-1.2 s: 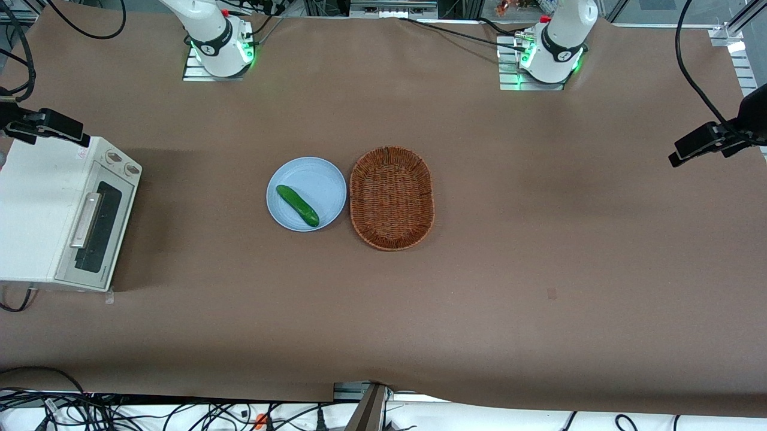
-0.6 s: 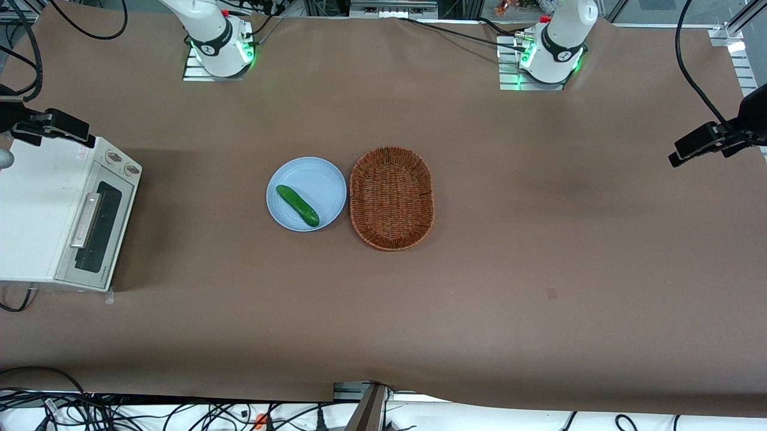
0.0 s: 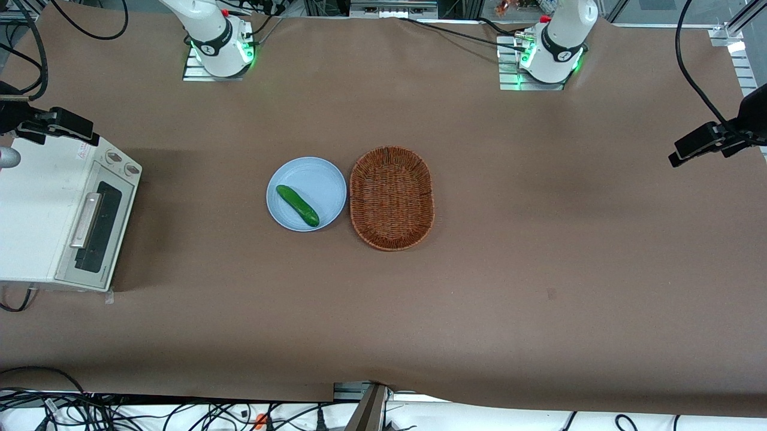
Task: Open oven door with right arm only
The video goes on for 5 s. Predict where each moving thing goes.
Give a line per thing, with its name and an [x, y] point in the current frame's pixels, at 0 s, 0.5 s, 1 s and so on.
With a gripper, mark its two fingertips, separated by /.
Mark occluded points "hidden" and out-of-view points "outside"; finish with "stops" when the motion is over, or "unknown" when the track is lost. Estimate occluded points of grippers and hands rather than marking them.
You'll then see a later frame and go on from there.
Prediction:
gripper: [47, 140]/[96, 141] [60, 140]/[109, 140] [91, 143]/[139, 139] [95, 145]/[142, 142] [100, 151]/[146, 148] [121, 169]/[141, 169] [125, 179]/[126, 179] [123, 194]/[123, 194] [89, 198]/[89, 198] [81, 203]/[81, 203] [84, 206]/[85, 206]

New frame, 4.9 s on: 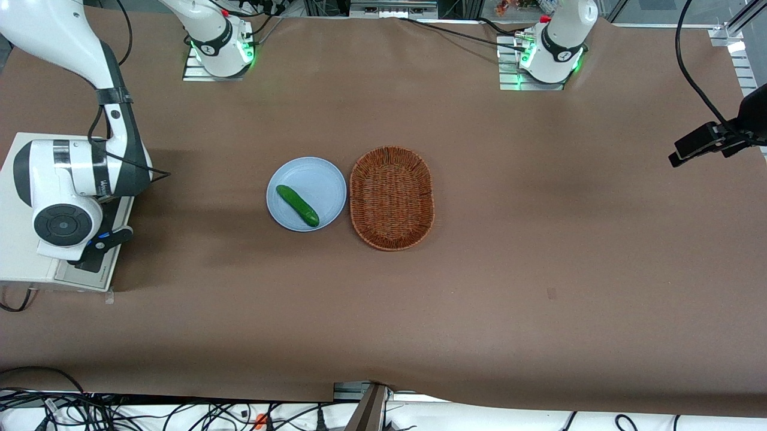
toaster oven door: [97, 227] [101, 228] [120, 230] [133, 232] [140, 235] [147, 238] stops
gripper: [83, 205]/[83, 205] [93, 207]/[94, 207] [144, 214]/[144, 214] [167, 219]/[167, 219] [183, 223]/[183, 223] [190, 216]/[190, 216] [215, 214]/[215, 214] [195, 218]/[204, 217] [137, 206]/[173, 201] [69, 173]/[113, 169] [33, 153]/[81, 152]

